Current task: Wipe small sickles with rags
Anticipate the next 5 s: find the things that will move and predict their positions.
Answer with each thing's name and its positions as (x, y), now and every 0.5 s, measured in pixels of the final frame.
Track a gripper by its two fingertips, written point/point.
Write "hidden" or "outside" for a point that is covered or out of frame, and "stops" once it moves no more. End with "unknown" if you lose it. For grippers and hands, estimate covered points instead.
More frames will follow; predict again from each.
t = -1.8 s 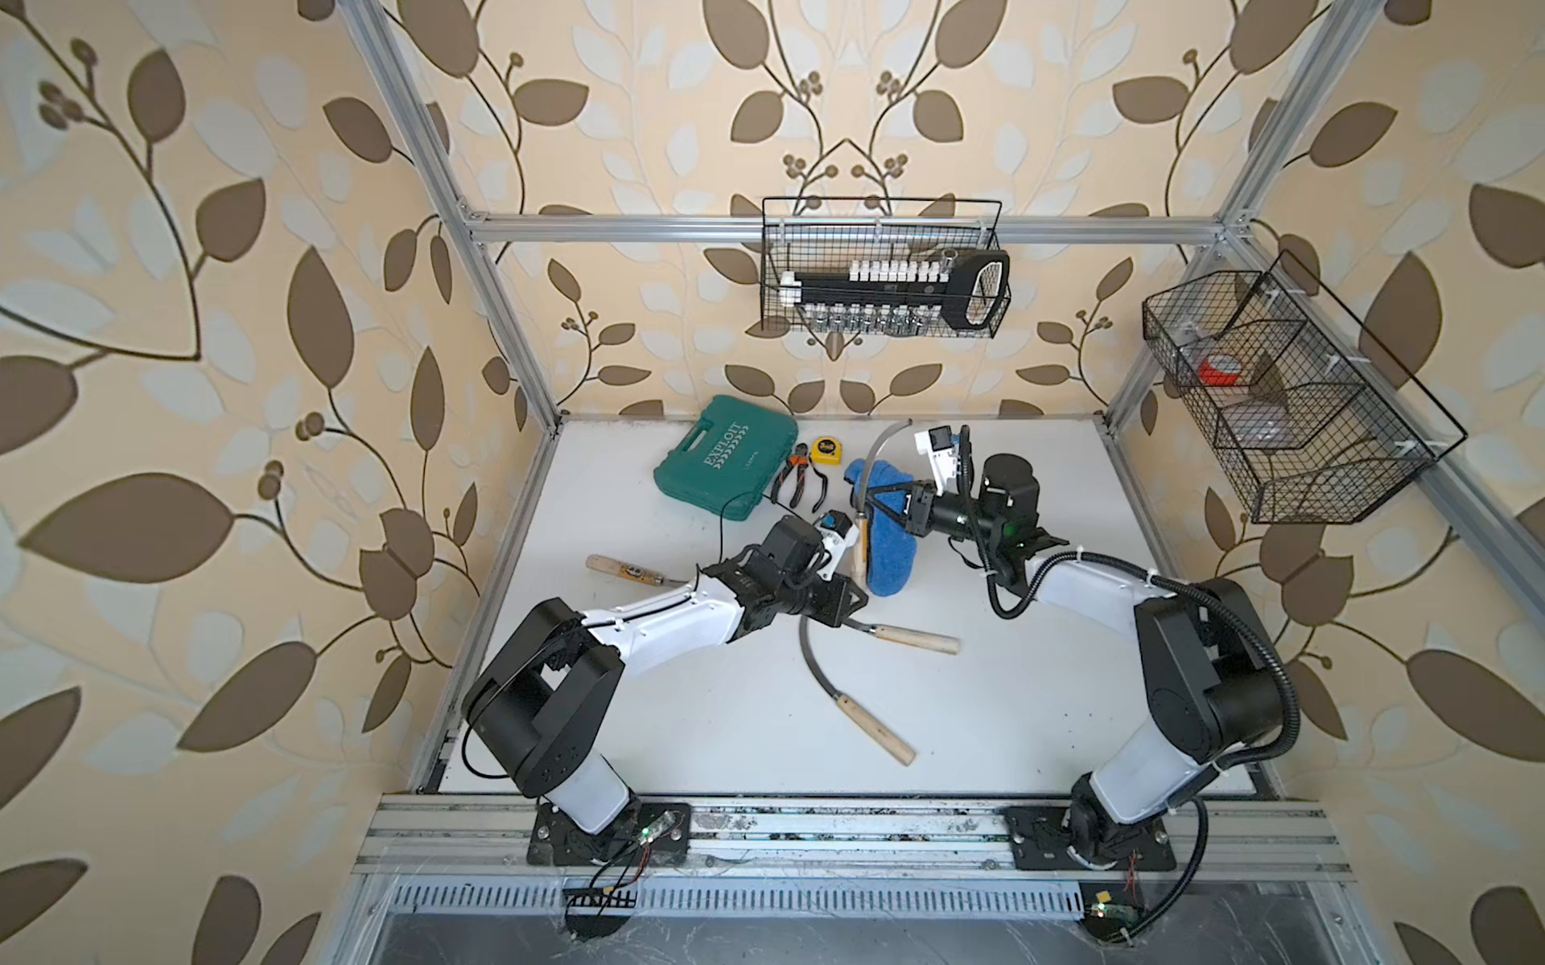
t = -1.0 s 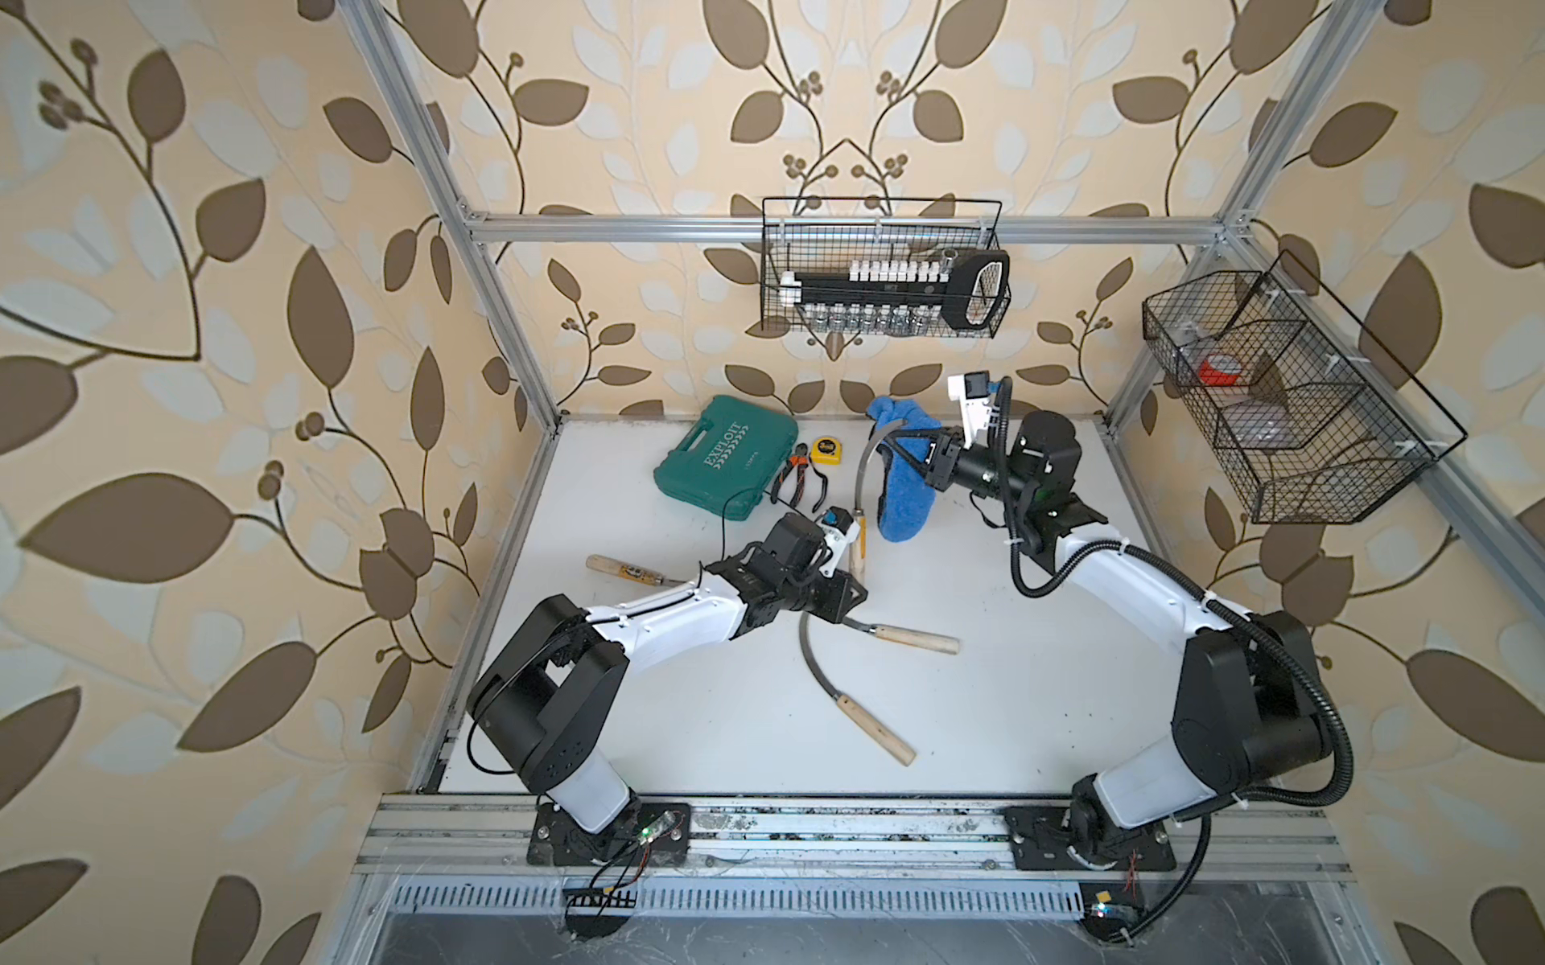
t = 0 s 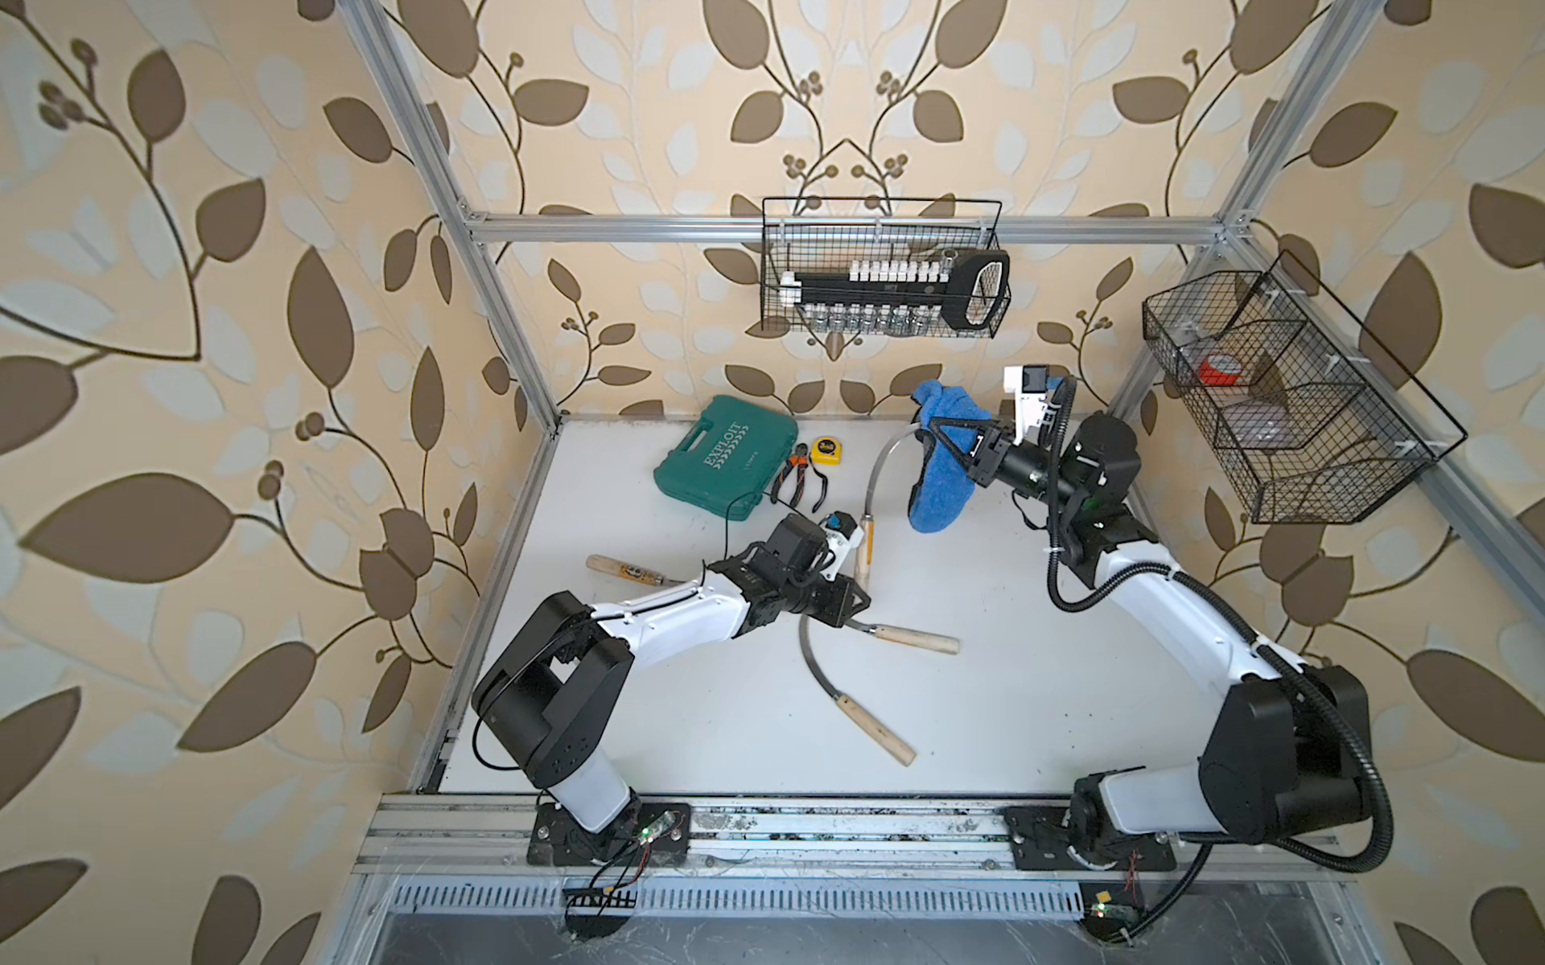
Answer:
blue rag: (944, 456) (1012, 533) (1027, 583) (1033, 615) stops
robot's left gripper: (857, 598)/(867, 602) (844, 595)/(854, 599) (837, 574)/(849, 577) (849, 557)/(861, 560) (842, 561)/(853, 565) (842, 560)/(860, 568) (823, 561)/(865, 575) (767, 649)/(832, 659) (786, 703)/(851, 708) (826, 725)/(888, 730) (848, 749)/(907, 752)
robot's right gripper: (933, 421)/(936, 420) (1008, 499)/(1013, 499) (1038, 568)/(1043, 570) (1036, 580)/(1041, 583) stops

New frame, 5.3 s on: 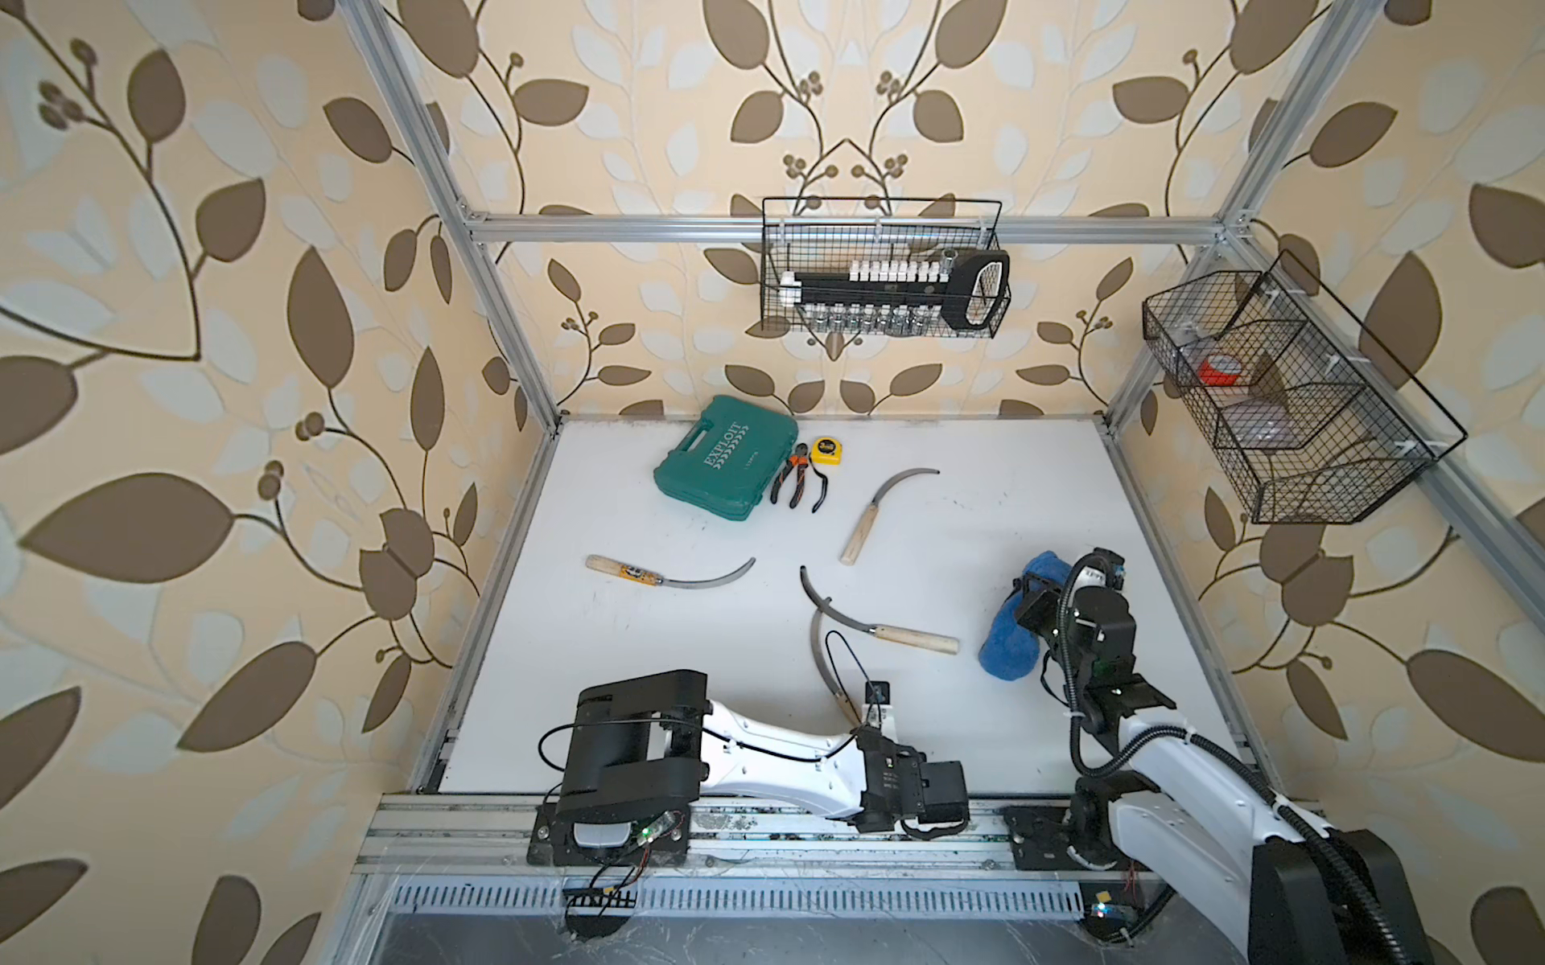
blue rag: (1024, 615) (1024, 615) (1024, 615) (1024, 615) (1024, 615) (1024, 615) (970, 584) (929, 615) (850, 649) (832, 654) (815, 658)
small sickle with wooden handle: (845, 704) (845, 704) (845, 700) (855, 685) (852, 684) (846, 681) (828, 668) (782, 644) (794, 634) (785, 639) (777, 644)
robot's left gripper: (854, 768)/(906, 771) (859, 759)/(922, 761) (861, 744)/(899, 743) (826, 745)/(858, 742) (828, 761)/(861, 760) (834, 762)/(850, 762) (805, 700)/(821, 702) (759, 668)/(775, 671) stops
robot's right gripper: (1029, 577)/(1034, 579) (1028, 577)/(1033, 579) (1027, 577)/(1032, 579) (1026, 577)/(1031, 579) (1026, 577)/(1031, 579) (1025, 577)/(1031, 579) (958, 548)/(962, 548) (906, 583)/(910, 581) (818, 623)/(821, 620) (788, 669)/(790, 666) (789, 628)/(791, 625)

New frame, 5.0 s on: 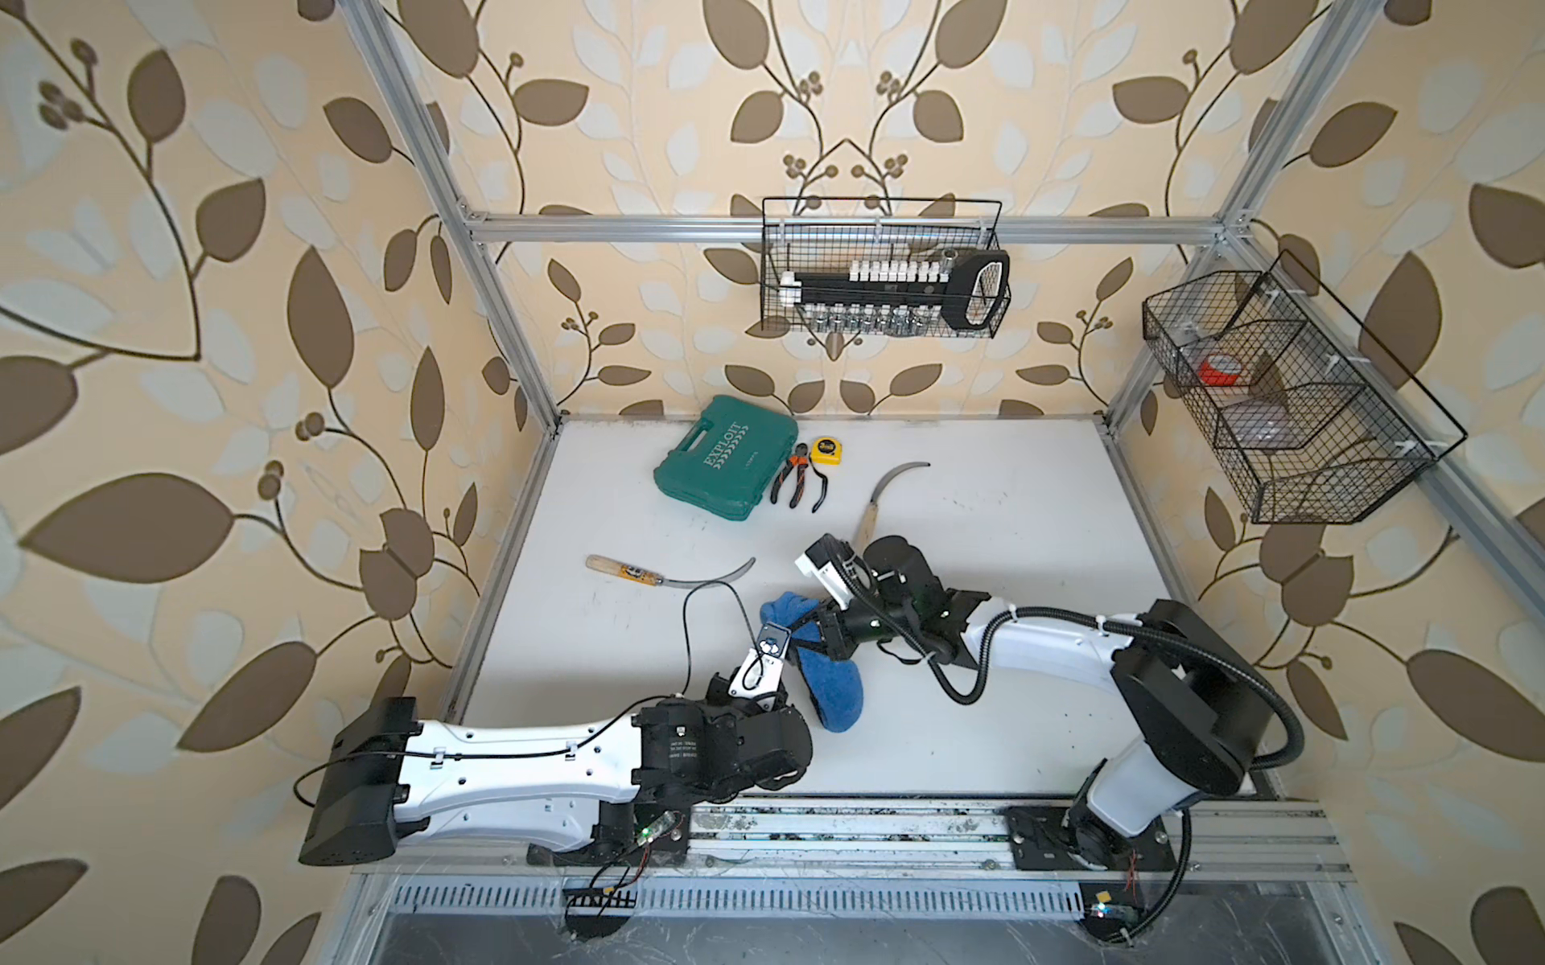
blue rag: (816, 659) (809, 656) (811, 675) (816, 668) (849, 645) (896, 625) (968, 610) (980, 595) (945, 585) (919, 592) (928, 595)
small sickle with wooden handle: (777, 644) (768, 642) (770, 634) (771, 631) (775, 609) (801, 599) (874, 616) (891, 593) (889, 584) stops
robot's left gripper: (760, 668)/(775, 674) (754, 665)/(769, 670) (758, 665)/(772, 671) (754, 666)/(769, 672) (747, 657)/(762, 662) (774, 624)/(790, 630) (850, 630)/(860, 643) (858, 600)/(867, 612) stops
robot's right gripper: (785, 634)/(788, 632) (777, 633)/(781, 630) (774, 662)/(776, 658) (781, 644)/(783, 641) (769, 654)/(771, 649) (909, 571)/(913, 569) (983, 565)/(988, 567) (971, 557)/(977, 559) (921, 549)/(926, 550) (896, 557)/(900, 557) (920, 557)/(926, 558)

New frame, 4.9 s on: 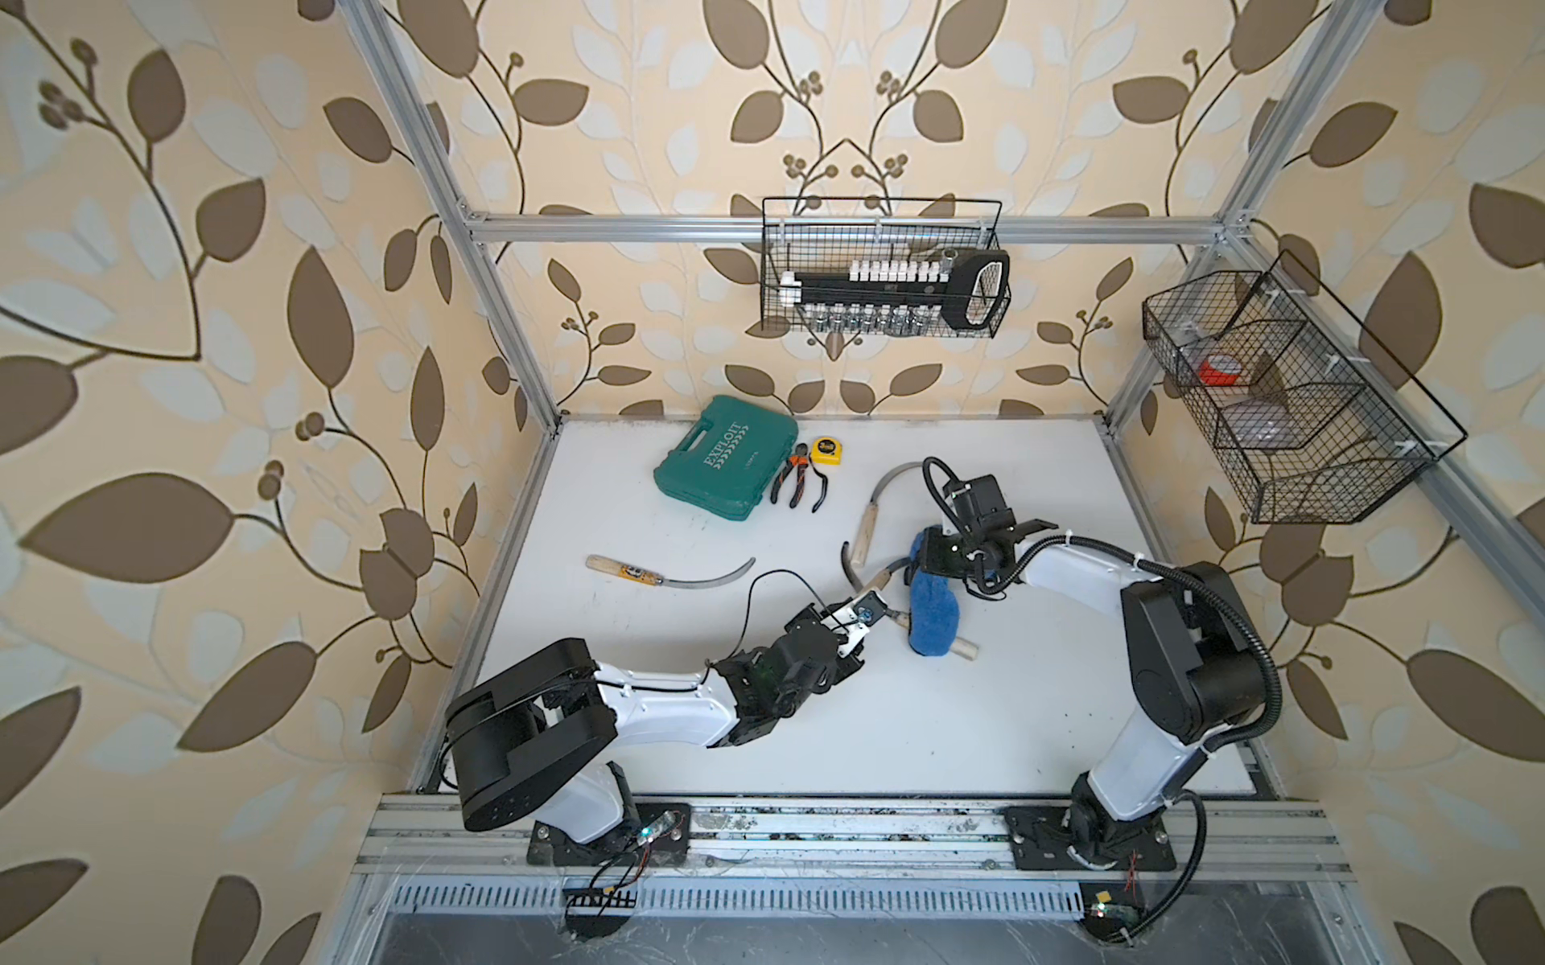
blue rag: (932, 596) (900, 591) (934, 596) (911, 591) (959, 586) (969, 585) (935, 581) (892, 569) (918, 575) (932, 583) (903, 573)
robot's right gripper: (922, 557)/(927, 558) (881, 553)/(886, 552) (930, 558)/(935, 559) (889, 551)/(894, 551) (1007, 534)/(1014, 535) (954, 541)/(959, 541) (913, 542)/(918, 542) (857, 536)/(862, 534) (915, 542)/(920, 542) (922, 546)/(928, 546) (854, 538)/(859, 537)

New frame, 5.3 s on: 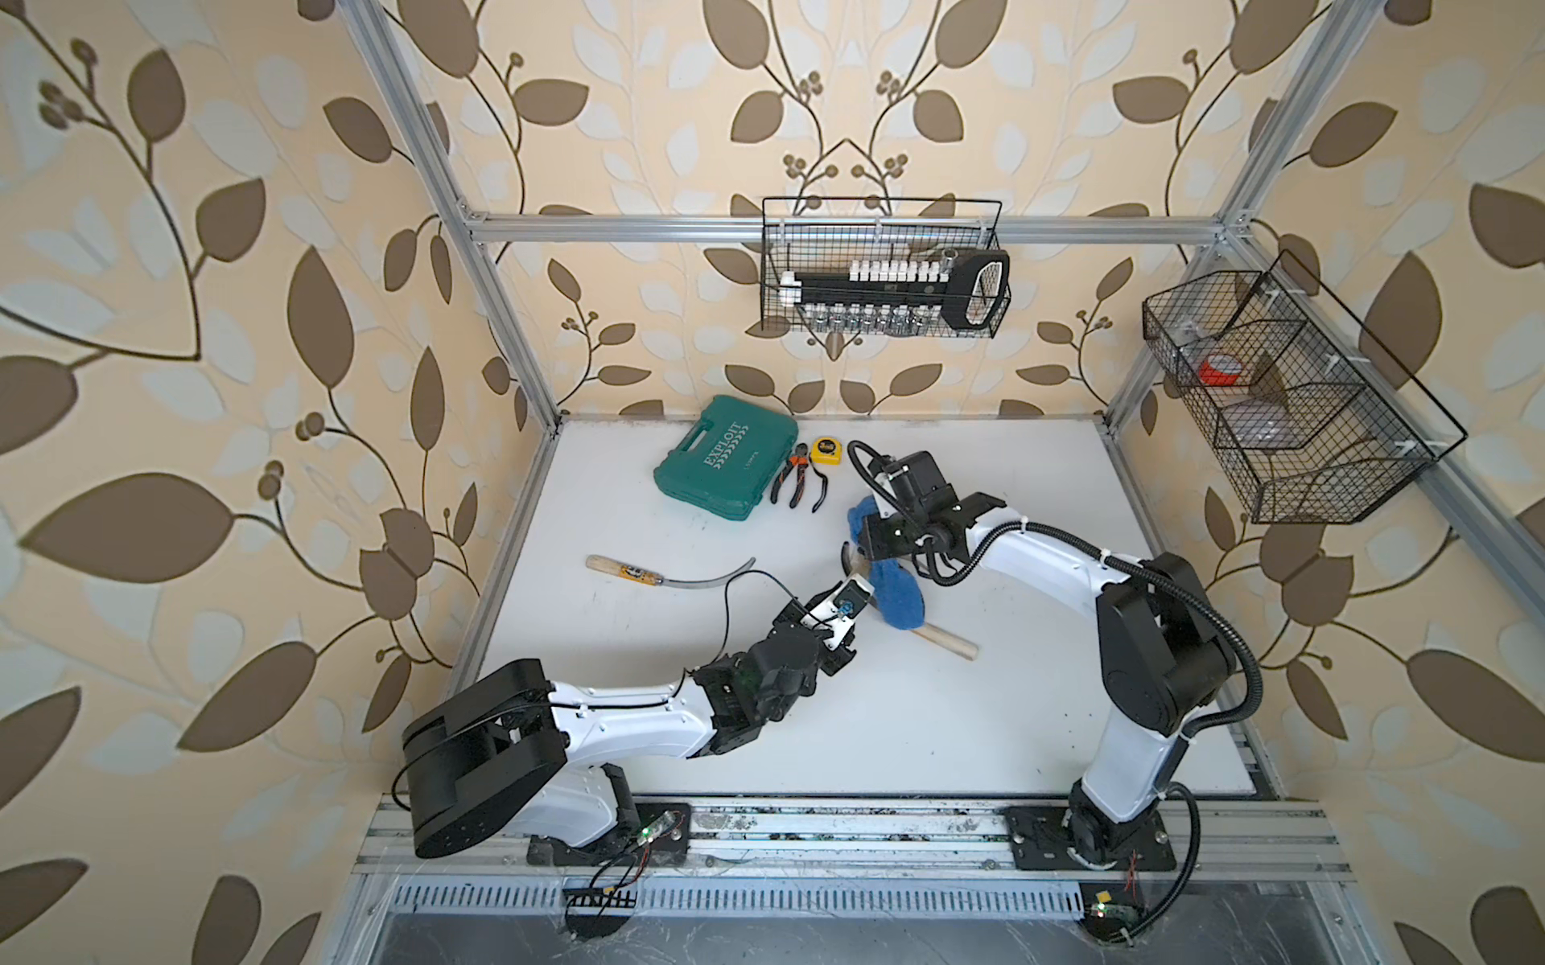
blue rag: (886, 567) (915, 577) (927, 598) (905, 634) (874, 633) (865, 602) (864, 598) (860, 581) (865, 585) (872, 596) (869, 609)
small sickle with wooden handle: (864, 567) (853, 564) (835, 550) (819, 535) (844, 567) (853, 545) (851, 543) (840, 535) (827, 513) (814, 488) (810, 474)
robot's left gripper: (842, 586)/(853, 596) (839, 584)/(850, 594) (798, 565)/(812, 572) (789, 542)/(804, 545) (827, 573)/(842, 576) (824, 584)/(837, 587) (820, 603)/(834, 605) (824, 613)/(837, 614) (826, 615)/(839, 617) (814, 591)/(826, 593) (808, 560)/(820, 562)
robot's right gripper: (864, 538)/(869, 537) (939, 545)/(944, 545) (934, 528)/(940, 528) (891, 606)/(896, 605) (862, 604)/(867, 603) (854, 571)/(859, 571) (849, 574)/(854, 574) (841, 564)/(845, 562) (835, 560)/(840, 559) (842, 551)/(847, 549) (839, 584)/(842, 583)

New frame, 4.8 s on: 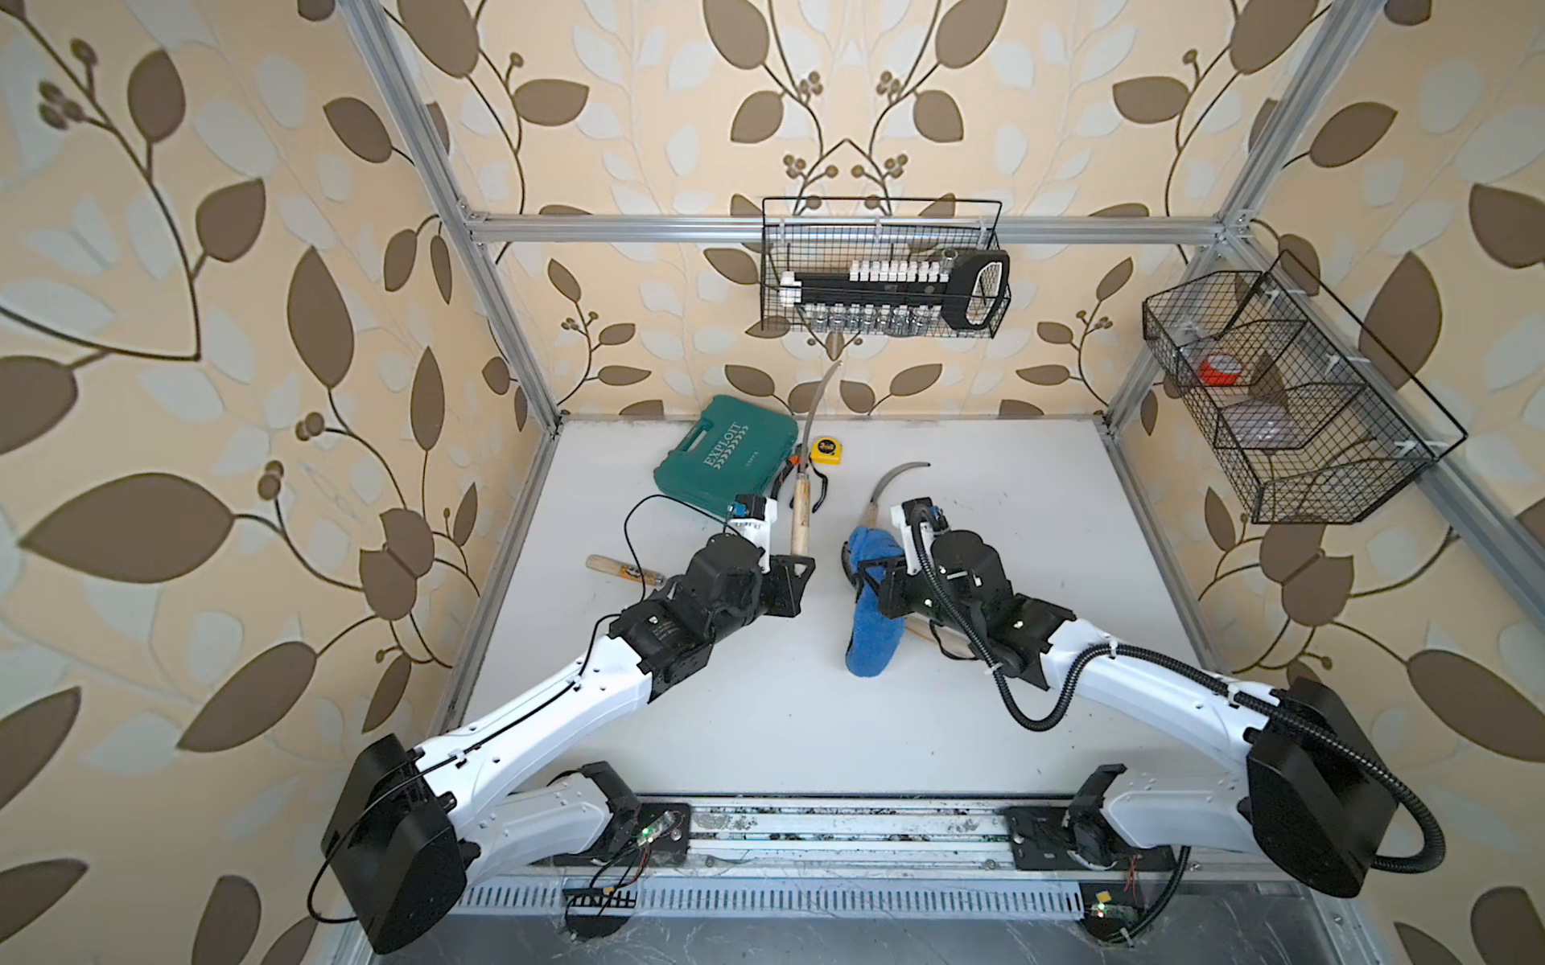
blue rag: (876, 603) (859, 618) (841, 633) (830, 642) (830, 644) (832, 644) (839, 623) (850, 589) (851, 567) (856, 555) (850, 603)
small sickle with wooden handle: (806, 473) (815, 475) (823, 477) (828, 478) stops
robot's right gripper: (861, 566)/(866, 565) (805, 605)/(807, 603) (804, 600)/(806, 598) (799, 600)/(802, 598) (808, 596)/(811, 594) (809, 595)/(812, 592) (870, 553)/(873, 553) (834, 547)/(836, 548) (828, 529)/(830, 529) (839, 496)/(841, 496) (824, 563)/(826, 563)

